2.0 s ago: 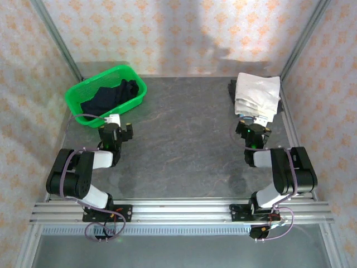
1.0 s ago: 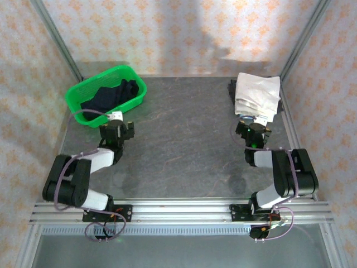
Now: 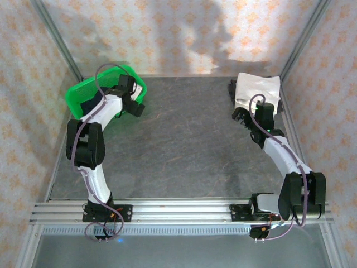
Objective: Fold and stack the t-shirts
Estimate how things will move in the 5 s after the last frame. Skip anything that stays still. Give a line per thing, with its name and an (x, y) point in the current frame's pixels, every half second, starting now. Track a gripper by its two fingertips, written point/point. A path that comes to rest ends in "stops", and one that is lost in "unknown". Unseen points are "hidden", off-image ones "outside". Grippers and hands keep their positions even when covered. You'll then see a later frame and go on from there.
navy t-shirt: (110, 98) (111, 99) (106, 99) (97, 100) (93, 101) (95, 102) (102, 92) (117, 70) (147, 66) (176, 109) (182, 120)
green plastic basket: (105, 95) (107, 96) (101, 97) (91, 99) (86, 101) (86, 101) stops
left gripper: (124, 102)/(141, 111) (122, 103)/(134, 111) (119, 100)/(128, 106) (116, 95)/(122, 98) (105, 89)/(115, 90) (92, 93)/(109, 92) (95, 87)/(107, 86) (107, 45)/(114, 44) (120, 20)/(125, 18) (142, 74)/(151, 73) (144, 116)/(160, 117)
right gripper: (234, 114)/(253, 116) (233, 118)/(251, 120) (233, 120)/(251, 121) (233, 120)/(251, 121) (233, 119)/(251, 121) (231, 119)/(249, 120) (228, 117)/(247, 118) (229, 115)/(248, 115) (231, 111)/(251, 110) (222, 123)/(240, 118) (202, 142)/(215, 134)

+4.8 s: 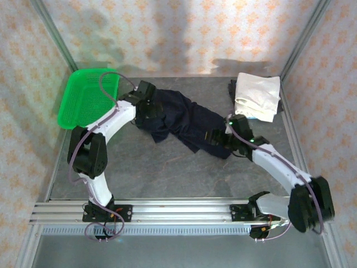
navy t-shirt: (182, 120) (181, 119) (181, 118) (179, 119) (168, 124) (157, 132) (163, 131) (167, 131) (170, 131) (171, 131) (191, 126)
left gripper: (142, 111)/(159, 112) (146, 125)/(161, 126) (151, 136)/(161, 138) (140, 116)/(144, 116) (104, 88)/(109, 87) (109, 77)/(113, 77) (113, 96)/(129, 95) (138, 131)/(149, 137) (163, 167)/(170, 178) (157, 169)/(160, 171) (131, 126)/(135, 127)
right gripper: (207, 139)/(222, 131) (195, 146)/(205, 137) (187, 150)/(191, 144) (194, 137)/(196, 135) (227, 110)/(231, 109) (233, 98)/(236, 97) (229, 100)/(231, 99) (232, 100)/(235, 99) (235, 100)/(238, 99) (239, 99)/(242, 97) (252, 86)/(256, 84)

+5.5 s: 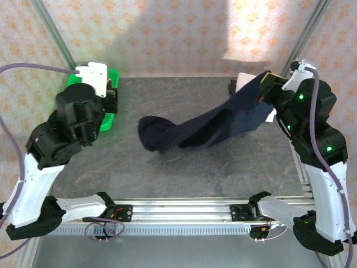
navy t-shirt: (211, 121) (206, 128) (199, 131) (197, 131) (197, 131) (197, 131) (183, 132) (169, 134) (159, 132) (165, 122) (172, 123)
left gripper: (104, 83)/(110, 83) (122, 106)/(137, 108) (155, 126)/(171, 133) (184, 139)/(192, 149) (157, 136)/(168, 142) (209, 145)/(213, 156) (203, 146)/(207, 154) (197, 146)/(200, 152) (191, 138)/(194, 141) (181, 92)/(185, 94) (172, 101)/(176, 102)
right gripper: (266, 74)/(269, 72) (203, 84)/(206, 82) (191, 99)/(201, 95) (224, 121)/(237, 115) (234, 131)/(248, 125) (244, 135)/(257, 130) (242, 135)/(256, 130) (241, 135)/(255, 130) (239, 134)/(253, 130) (232, 132)/(249, 130) (225, 125)/(238, 123)

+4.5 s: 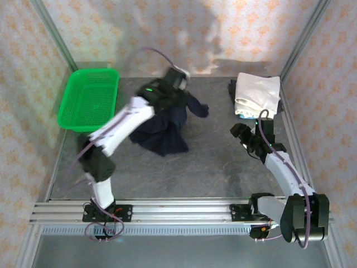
navy t-shirt: (165, 122) (172, 123) (179, 124) (186, 126) (182, 111) (172, 93) (173, 118) (175, 126) stops
left gripper: (181, 92)/(185, 94) (172, 101)/(176, 102) (163, 110)/(167, 111) (153, 119)/(157, 119) (140, 85)/(144, 85) (123, 61)/(127, 60) (134, 132)/(137, 134) (137, 144)/(141, 146) (134, 145)/(138, 147) (130, 148)/(133, 149) (131, 142)/(135, 144)
right gripper: (232, 132)/(249, 130) (225, 125)/(238, 123) (219, 118)/(226, 117) (212, 111)/(215, 111) (209, 88)/(213, 88) (211, 69)/(214, 68) (218, 133)/(221, 132) (222, 131)/(230, 131) (226, 135)/(233, 135) (230, 146)/(234, 145) (233, 150)/(236, 149)

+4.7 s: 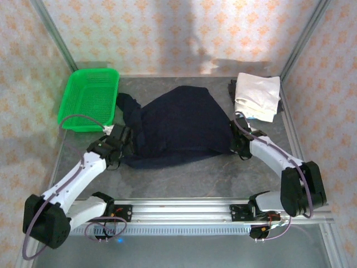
navy t-shirt: (176, 129) (176, 127) (176, 126) (176, 124) (176, 122) (176, 119) (176, 119) (176, 119) (176, 119) (180, 117) (177, 113)
left gripper: (128, 149)/(132, 150) (133, 138)/(137, 139) (139, 128)/(142, 129) (139, 134)/(143, 135) (137, 151)/(140, 152) (134, 167)/(137, 170) (130, 164)/(137, 170) (129, 164)/(136, 170) (129, 160)/(136, 166) (128, 143)/(132, 145) (107, 112)/(110, 112)
right gripper: (232, 150)/(235, 149) (234, 150)/(237, 149) (237, 151)/(239, 150) (237, 150)/(240, 149) (237, 148)/(240, 147) (237, 146)/(239, 145) (237, 146)/(239, 145) (237, 146)/(239, 145) (237, 146)/(239, 145) (237, 142)/(240, 141) (244, 120)/(247, 118)

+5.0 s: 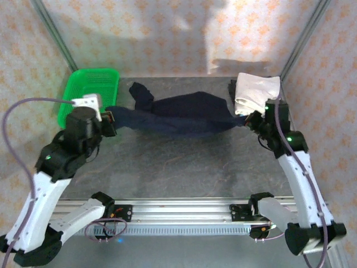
navy t-shirt: (177, 113) (178, 103) (179, 92) (179, 82) (178, 104) (178, 126) (177, 135) stops
left gripper: (107, 112)/(110, 112) (111, 102)/(115, 102) (115, 92)/(119, 91) (119, 82)/(123, 80) (119, 109)/(128, 110) (118, 136)/(134, 139) (128, 133)/(144, 134) (137, 118)/(153, 117) (140, 114)/(155, 112) (139, 109)/(154, 108) (139, 105)/(153, 103)
right gripper: (244, 120)/(247, 118) (242, 104)/(245, 103) (241, 89)/(243, 87) (239, 73)/(242, 71) (240, 103)/(248, 100) (242, 133)/(255, 128) (230, 121)/(245, 119) (222, 97)/(235, 99) (227, 106)/(238, 108) (224, 123)/(236, 126) (221, 140)/(233, 143)

